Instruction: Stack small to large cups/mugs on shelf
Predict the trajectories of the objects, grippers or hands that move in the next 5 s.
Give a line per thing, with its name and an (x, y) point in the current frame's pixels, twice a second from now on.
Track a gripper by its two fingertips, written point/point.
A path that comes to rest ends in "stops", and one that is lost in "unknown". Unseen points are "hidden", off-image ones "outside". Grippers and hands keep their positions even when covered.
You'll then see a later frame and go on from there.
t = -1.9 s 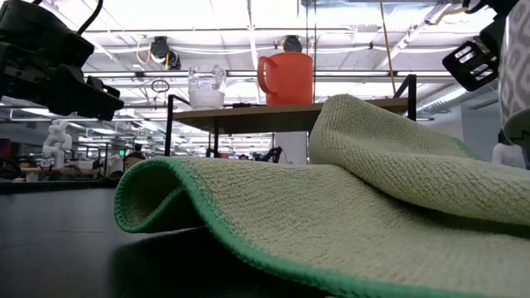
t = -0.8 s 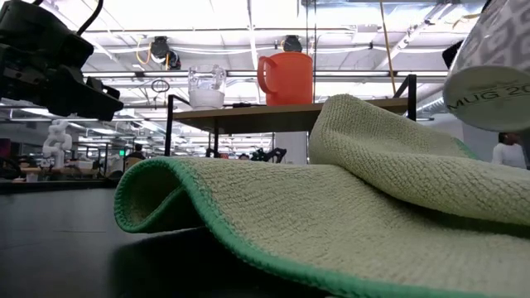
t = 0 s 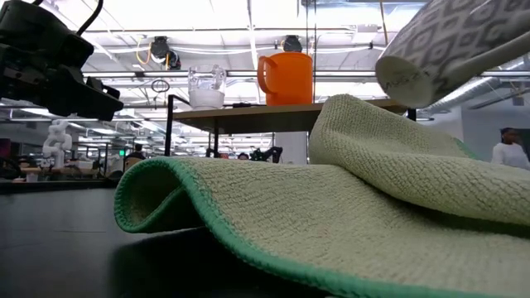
grey and white patterned mug: (455, 40) (447, 44) (448, 45) (420, 31) (359, 0) (344, 3) (349, 22) (351, 40) (350, 53) (350, 65) (356, 69)
right gripper: (457, 21)/(431, 43) (450, 25)/(426, 46) (450, 25)/(426, 46) (450, 25)/(426, 46) outside outside (356, 5)/(358, 18) (353, 23)/(354, 31) (351, 36)/(353, 43) (350, 49)/(351, 54) (357, 52)/(358, 57)

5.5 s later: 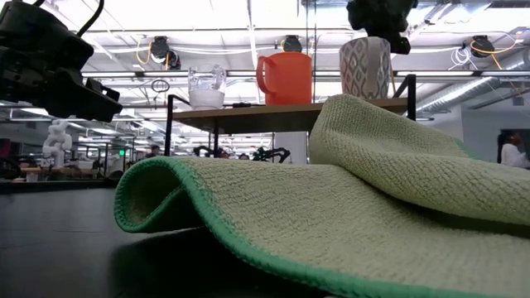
right gripper: (366, 53)/(366, 58) (363, 53)/(364, 58) (360, 52)/(361, 56) (363, 52)/(364, 56) (362, 52)/(364, 56) (362, 52)/(363, 56) (361, 51)/(363, 56) (361, 49)/(363, 55) (362, 48)/(363, 54) (363, 46)/(365, 53) (366, 41)/(370, 48)

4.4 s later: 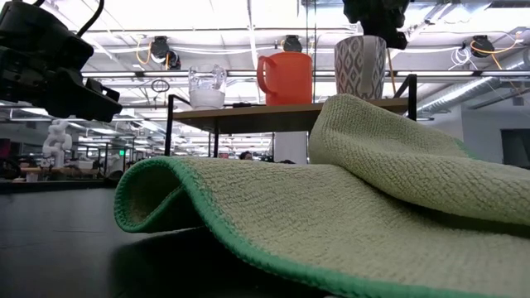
left gripper: (121, 108)/(118, 96) (121, 108)/(118, 96) (121, 108)/(118, 96) (121, 108)/(118, 96) (121, 108)/(118, 97) (119, 108)/(115, 104) (116, 108)/(106, 121) (122, 96)/(108, 116) (125, 85)/(112, 106) (124, 96)/(110, 113) (122, 114)/(106, 123)
right gripper: (363, 47)/(364, 54) (365, 42)/(369, 49) (368, 37)/(373, 45) (382, 35)/(392, 46) (404, 35)/(422, 50) (424, 34)/(439, 61) (442, 31)/(439, 83) (482, 30)/(463, 85) (489, 41)/(466, 82) (490, 50)/(467, 87) (492, 65)/(469, 96)

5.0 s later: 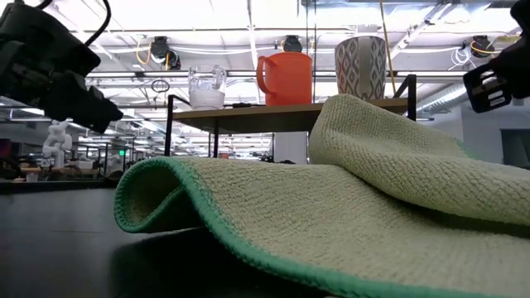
left gripper: (122, 114)/(106, 124) (123, 111)/(112, 113) (128, 99)/(119, 90) (142, 83)/(125, 74) (153, 90)/(133, 80) (152, 83)/(135, 73) (152, 78)/(134, 68) (152, 80)/(134, 69) (152, 83)/(135, 73) (152, 86)/(134, 78) (152, 89)/(132, 82)
right gripper: (492, 65)/(469, 96) (492, 71)/(469, 99) (460, 14)/(462, 63) (418, 27)/(429, 65) (410, 47)/(411, 76) (438, 52)/(415, 77) (464, 40)/(423, 62) (468, 25)/(435, 50) (464, 23)/(446, 50) (449, 36)/(444, 62) (445, 39)/(442, 65)

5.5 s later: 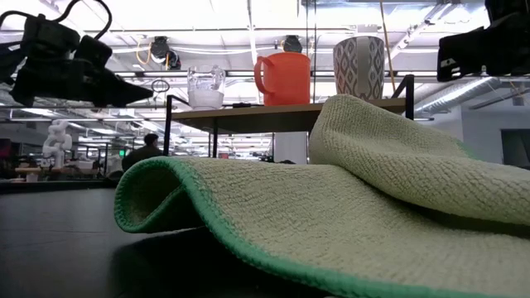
left gripper: (152, 93)/(129, 86) (137, 80)/(122, 84) (122, 68)/(114, 83) (111, 59)/(108, 82) (113, 59)/(108, 81) (115, 59)/(108, 81) (120, 60)/(108, 84) stops
right gripper: (441, 43)/(439, 70) (456, 38)/(442, 67) (471, 34)/(445, 64) (483, 30)/(448, 61) (482, 29)/(448, 60) (482, 27)/(448, 59) stops

